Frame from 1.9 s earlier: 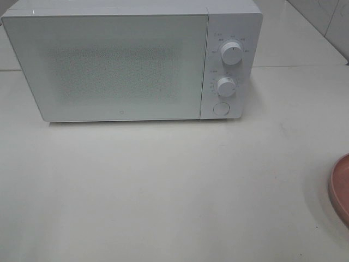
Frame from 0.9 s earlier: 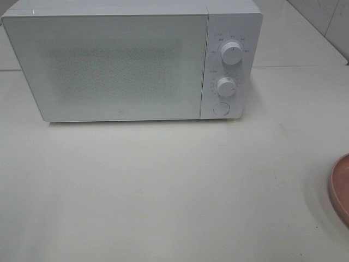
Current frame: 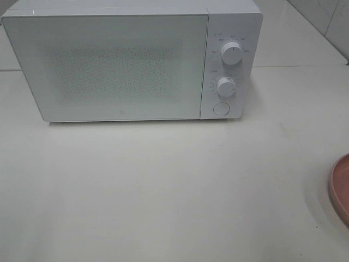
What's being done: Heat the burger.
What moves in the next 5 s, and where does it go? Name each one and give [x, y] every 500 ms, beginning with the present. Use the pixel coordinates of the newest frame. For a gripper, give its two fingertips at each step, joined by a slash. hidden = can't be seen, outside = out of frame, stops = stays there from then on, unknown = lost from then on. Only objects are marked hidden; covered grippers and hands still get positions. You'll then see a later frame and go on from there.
black robot gripper: outside outside outside outside [274, 111]/[276, 108] [254, 116]/[257, 114] [240, 120]/[243, 118] [244, 120]/[247, 122] [251, 117]/[252, 120] [247, 124]/[248, 127] [239, 137]/[240, 140]

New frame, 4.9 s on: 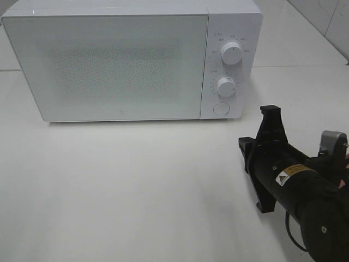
white microwave door: [112, 68] [112, 68] [112, 68] [112, 68] [112, 68] [112, 68] [112, 68] [112, 68] [107, 81] [78, 111] [44, 132]
black robot gripper: [240, 140]/[242, 144] [232, 123]/[233, 127] [226, 116]/[227, 119] [220, 111]/[221, 114] [220, 109]/[221, 112] [220, 108]/[221, 111] [220, 107]/[221, 110] [219, 107]/[220, 110] [219, 106]/[220, 110] [219, 107]/[220, 110] [222, 106]/[223, 109]

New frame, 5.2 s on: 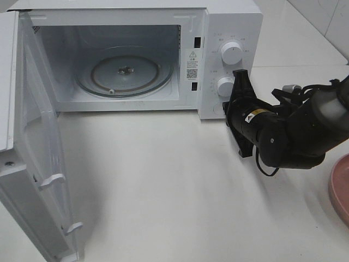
black robot gripper: [224, 105]/[225, 108] [212, 113]/[214, 116] [216, 133]/[219, 134] [234, 151]/[237, 151] [245, 152]/[248, 150] [242, 166]/[242, 162] [234, 169]/[233, 165] [204, 165]/[203, 162] [177, 137]/[177, 134] [188, 139]/[188, 136] [216, 144]/[215, 141]

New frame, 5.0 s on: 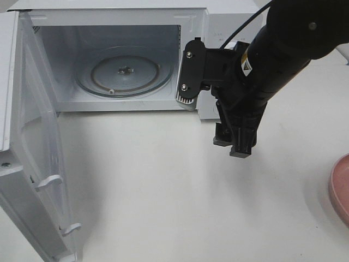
pink plate: [348, 194] [348, 194] [348, 194] [348, 194] [348, 194] [348, 194] [348, 194] [348, 194] [348, 183] hidden hidden
black robot gripper: [216, 144]/[215, 141] [275, 150]/[273, 146] [315, 180]/[312, 175] [331, 209]/[331, 192] [330, 220]/[338, 199] [328, 221]/[344, 199] [332, 219]/[346, 201] [341, 215]/[346, 204] [348, 205]/[348, 194] [348, 194]/[348, 183] [348, 189]/[348, 178]

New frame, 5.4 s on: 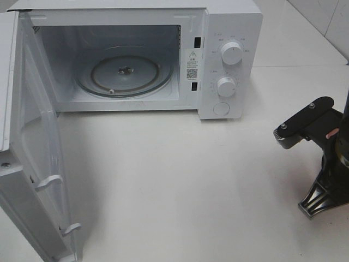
pink plate: [348, 159] [346, 159] [329, 160] [295, 163] [264, 164] [233, 165] [206, 166] [197, 164] [188, 163] [179, 155] [172, 145]
burger: hidden hidden [332, 136] [298, 140] [261, 139] [224, 138] [192, 138] [181, 139] [170, 140] [160, 133] [153, 123]
black robot gripper: [348, 186]/[348, 175] [346, 184]/[347, 171] [333, 176]/[335, 161] [312, 168]/[315, 155] [283, 166]/[285, 153] [255, 164]/[256, 152] [230, 162]/[230, 149] [221, 157]/[221, 144] [212, 152]/[211, 139] [205, 138]/[203, 126] [198, 123]/[196, 111]

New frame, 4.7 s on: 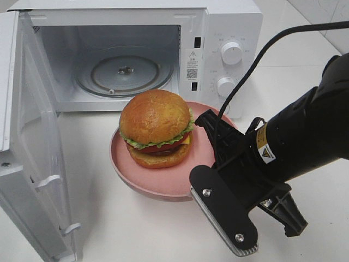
pink plate: [176, 151] [169, 142] [170, 133] [164, 123] [156, 112] [148, 102] [134, 97] [131, 88] [129, 78] [127, 73] [126, 69]
burger: [156, 128] [150, 119] [152, 108] [149, 98] [144, 89] [139, 80] [124, 75] [122, 67] [120, 58] [118, 53] [117, 49]
black robot gripper: [202, 130]/[200, 118] [196, 117]/[194, 106] [196, 107]/[194, 96] [188, 98]/[186, 87] [178, 89]/[176, 78] [167, 80]/[166, 69] [151, 76]/[149, 65] [145, 68]/[143, 58] [138, 61]/[137, 51] [136, 59]/[135, 50] [135, 58]/[134, 49]

